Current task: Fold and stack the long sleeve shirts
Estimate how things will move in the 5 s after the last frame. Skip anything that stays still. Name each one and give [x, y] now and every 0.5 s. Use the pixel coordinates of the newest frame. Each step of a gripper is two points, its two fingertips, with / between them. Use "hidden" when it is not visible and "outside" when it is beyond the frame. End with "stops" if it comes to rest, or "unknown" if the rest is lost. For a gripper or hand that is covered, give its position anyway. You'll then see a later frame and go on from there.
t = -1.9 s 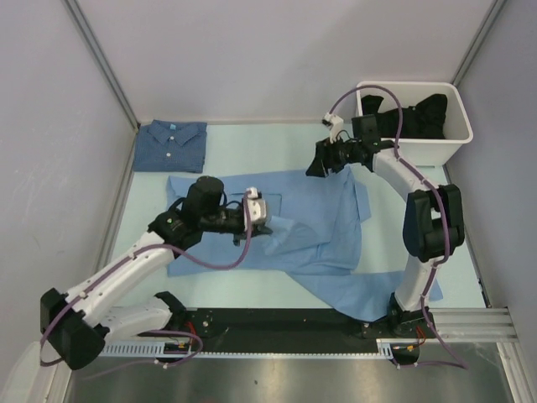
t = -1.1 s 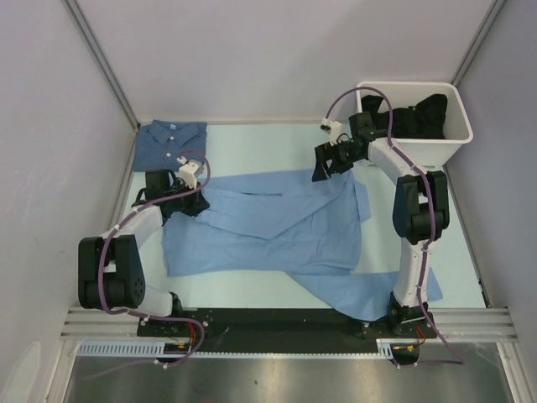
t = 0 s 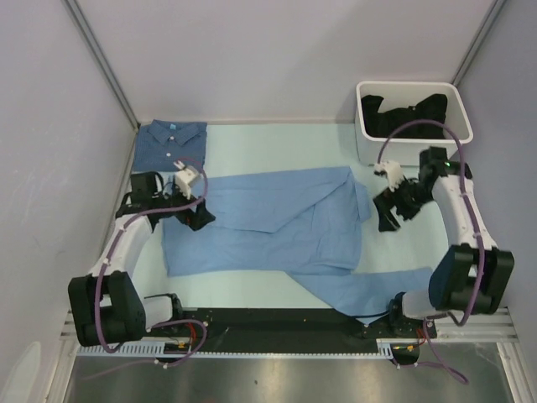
light blue long sleeve shirt: [289, 236] [289, 236] [289, 236] [289, 236] [289, 234] [290, 226] [287, 219] [287, 218] [287, 218] [286, 217] [284, 213]
robot's left gripper: [199, 202]/[214, 217] [194, 258]/[198, 277] [181, 270]/[182, 285] [180, 273]/[181, 280] [180, 265]/[180, 265] [179, 233]/[179, 233] [183, 215]/[183, 215] [181, 198]/[191, 214] [204, 196]/[213, 217] [202, 191]/[215, 214] [204, 174]/[221, 198]
robot's right gripper: [378, 229]/[394, 214] [360, 269]/[364, 251] [344, 266]/[347, 252] [345, 269]/[346, 264] [347, 251]/[347, 251] [343, 226]/[343, 226] [335, 202]/[335, 202] [366, 219]/[376, 202] [408, 269]/[430, 260] [406, 264]/[406, 264] [390, 217]/[390, 217]

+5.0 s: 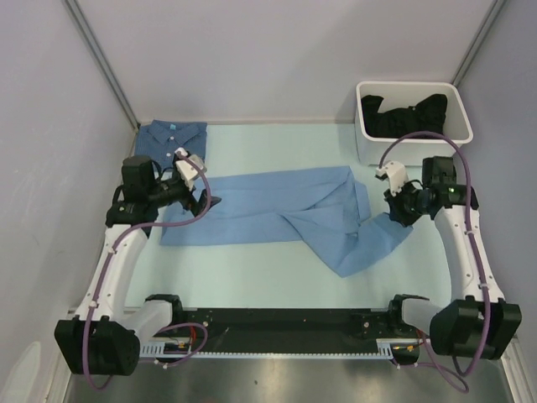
light blue long sleeve shirt: [284, 213] [280, 213] [279, 212] [278, 212] [272, 209] [270, 207] [269, 207] [268, 206] [268, 199] stops
robot's left gripper: [205, 174]/[221, 198] [275, 182]/[280, 214] [275, 189]/[280, 221] [270, 197]/[275, 227] [266, 190]/[272, 221] [261, 158]/[270, 194] [280, 164]/[287, 203] [280, 165]/[282, 170] [261, 118]/[261, 118] [278, 102]/[278, 102] [279, 89]/[279, 89]
robot's right gripper: [390, 217]/[390, 217] [330, 201]/[330, 201] [379, 247]/[398, 230] [371, 258]/[382, 243] [368, 200]/[368, 200] [324, 168]/[324, 168] [297, 169]/[297, 169] [292, 165]/[292, 165] [316, 144]/[341, 123] [322, 186]/[329, 180] [307, 200]/[311, 196]

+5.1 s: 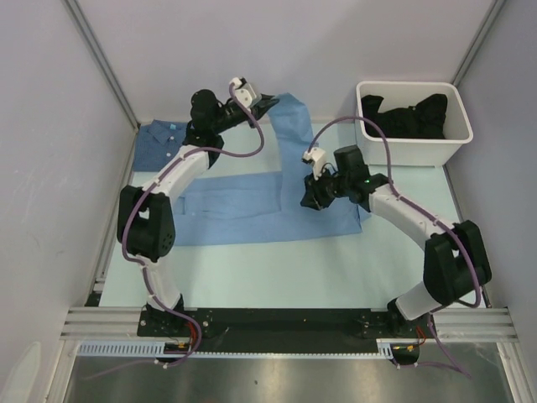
light blue long sleeve shirt: [268, 196] [268, 197] [267, 199] [267, 200] [267, 200] [267, 201] [267, 201] [267, 202] [267, 203] stops
robot's left gripper: [278, 98]/[279, 99] [278, 104]/[278, 105] [276, 124]/[276, 124] [264, 128]/[264, 128] [266, 128]/[266, 129] [266, 132]/[266, 132] [265, 134]/[265, 135] [266, 138]/[266, 139] [262, 141]/[262, 141] [240, 179]/[240, 179] [224, 204]/[221, 217]
robot's right gripper: [301, 204]/[304, 200] [290, 211]/[294, 207] [298, 197]/[304, 191] [306, 199]/[314, 193] [318, 171]/[334, 161] [314, 175]/[322, 163] [318, 172]/[318, 172] [312, 177]/[318, 163] [315, 173]/[315, 173] [317, 184]/[317, 184] [316, 187]/[316, 186]

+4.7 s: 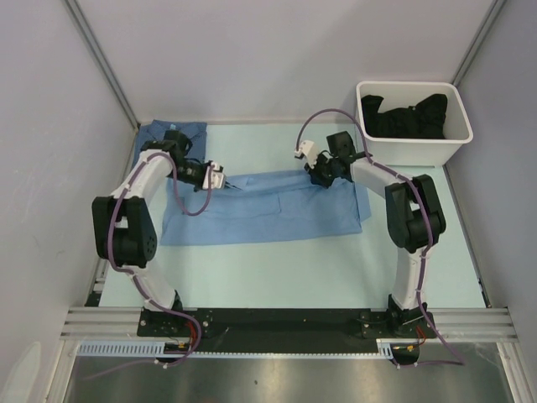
robot's left gripper: [230, 187]/[230, 187] [217, 210]/[215, 232] [210, 194]/[218, 202] [216, 204]/[222, 207] [216, 207]/[222, 209] [222, 198]/[222, 198] [243, 141]/[243, 141] [218, 191]/[218, 191] [210, 227]/[208, 237] [205, 206]/[207, 212] [199, 225]/[206, 226]
robot's right gripper: [313, 182]/[313, 182] [315, 198]/[315, 197] [317, 205]/[322, 188] [324, 196]/[332, 180] [324, 195]/[333, 179] [328, 195]/[337, 179] [338, 190]/[349, 176] [338, 195]/[348, 181] [339, 203]/[348, 191] [336, 197]/[344, 188] [341, 207]/[349, 201]

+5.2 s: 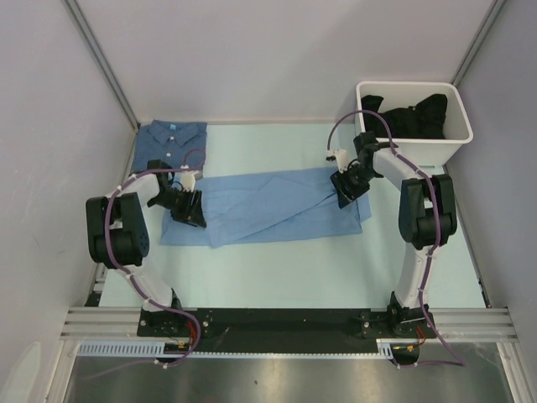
robot's left gripper: [198, 225]/[206, 226] [205, 227]/[205, 226] [196, 210]/[196, 210] [195, 203]/[195, 203] [191, 191]/[191, 191] [186, 194]/[186, 194] [176, 203]/[184, 203] [177, 204]/[187, 206] [181, 189]/[190, 197] [206, 229]/[208, 241] [191, 249]/[191, 256]
robot's right gripper: [341, 207]/[349, 201] [339, 207]/[348, 202] [340, 206]/[348, 202] [337, 201]/[349, 194] [333, 202]/[342, 197] [333, 201]/[344, 192] [322, 191]/[330, 185] [315, 197]/[315, 197] [325, 192]/[334, 187] [344, 231]/[352, 226] [355, 225]/[357, 223]

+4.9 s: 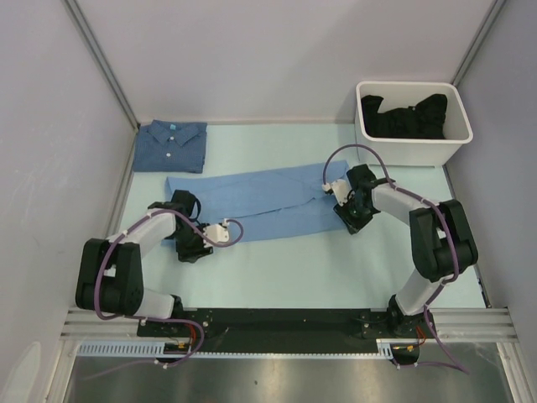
light blue long sleeve shirt: [263, 203] [261, 201] [260, 199] [260, 199] [257, 204] [256, 209] [255, 209] [248, 210] [244, 209] [250, 211] [258, 216]
robot's left gripper: [193, 249]/[194, 261] [190, 248]/[191, 255] [190, 239]/[193, 253] [187, 242]/[189, 253] [189, 261]/[189, 261] [212, 211]/[216, 226] [183, 186]/[190, 192] [181, 211]/[182, 212] [179, 234]/[181, 235] [191, 250]/[192, 250] [209, 262]/[210, 263]
robot's right gripper: [351, 232]/[355, 228] [355, 206]/[355, 206] [351, 207]/[366, 203] [345, 207]/[359, 214] [342, 205]/[355, 214] [340, 203]/[352, 213] [340, 197]/[342, 200] [334, 194]/[334, 194] [316, 164]/[316, 164] [321, 166]/[333, 170] [306, 179]/[316, 184]

